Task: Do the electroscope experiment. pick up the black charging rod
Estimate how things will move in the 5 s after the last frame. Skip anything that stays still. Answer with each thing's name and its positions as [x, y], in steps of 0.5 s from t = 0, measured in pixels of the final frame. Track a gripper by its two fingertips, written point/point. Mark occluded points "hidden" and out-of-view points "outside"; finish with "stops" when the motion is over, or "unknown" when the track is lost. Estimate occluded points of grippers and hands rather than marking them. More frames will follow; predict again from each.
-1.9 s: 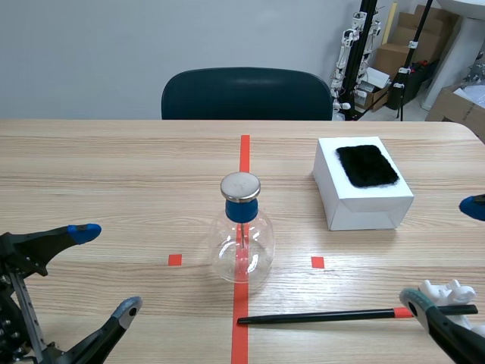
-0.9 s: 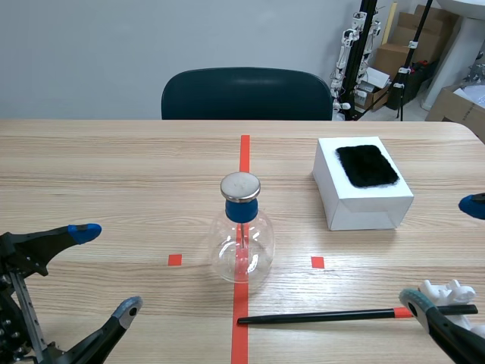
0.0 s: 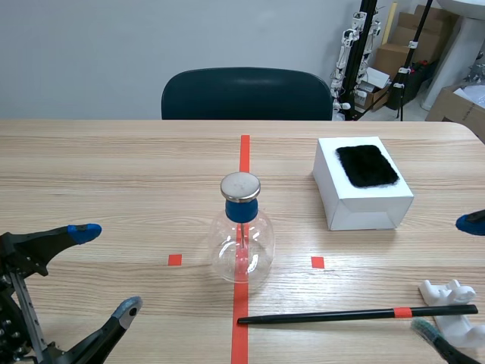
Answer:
robot's right gripper: [417, 319]/[459, 228] [422, 338]/[423, 242] [417, 308]/[409, 225] [409, 350]/[390, 271] [394, 345]/[374, 268] [409, 346]/[380, 273] [411, 350]/[378, 277] [404, 359]/[378, 285] outside/[379, 293] outside/[380, 293] outside/[383, 300]

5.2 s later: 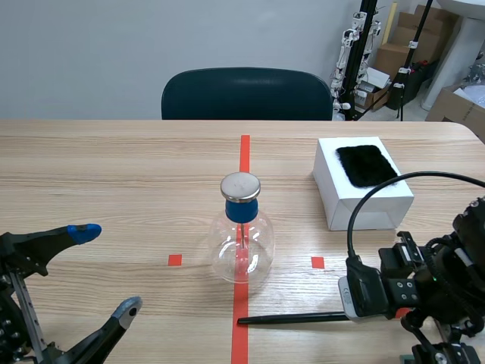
black charging rod with red band: [358, 315] [358, 318] [358, 322] [358, 325] [358, 326] [359, 327] [361, 326] [361, 324] stops
robot's right gripper: [401, 360]/[384, 304] [399, 345]/[390, 317] [394, 340]/[390, 325] [395, 342]/[391, 327] [397, 342]/[394, 329] [396, 340]/[394, 331] [401, 349]/[394, 323] [403, 345]/[395, 319] [401, 345]/[393, 319] [376, 292]/[370, 248] [352, 258]/[378, 181]

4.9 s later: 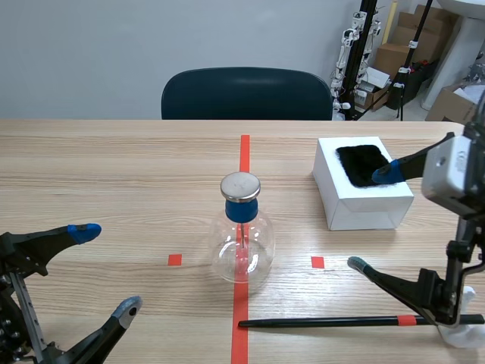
robot's right gripper: [351, 257]/[375, 182] [359, 244]/[389, 162] [362, 258]/[387, 174] [434, 343]/[410, 256] [414, 337]/[398, 258] [414, 362]/[399, 279] outside/[387, 296] outside/[387, 297] outside/[388, 301] outside/[381, 304] outside/[392, 312]

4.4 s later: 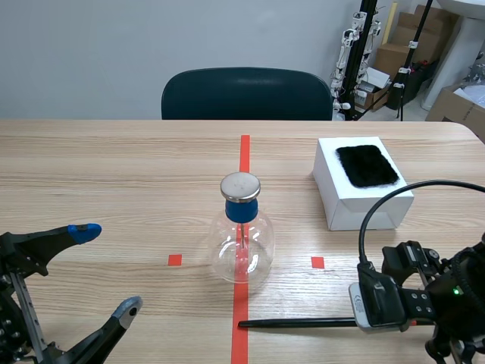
robot's right gripper: outside/[381, 304] outside/[391, 312] [407, 360]/[395, 321] [403, 353]/[394, 323] [402, 342]/[397, 324] [406, 342]/[400, 325] [411, 342]/[405, 324] [403, 342]/[398, 325] [400, 338]/[397, 328] [397, 338]/[394, 328] [403, 332]/[399, 322]

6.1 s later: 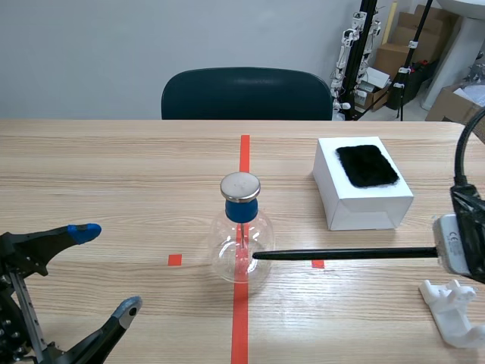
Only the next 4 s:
black charging rod with red band: [402, 253] [417, 271] [423, 277] [400, 308] [407, 317] [405, 318] [404, 318] stops
robot's right gripper: [438, 260]/[436, 250] [473, 274]/[472, 261] outside [477, 299]/[478, 284] [483, 314]/outside [482, 315]/[483, 299] stops

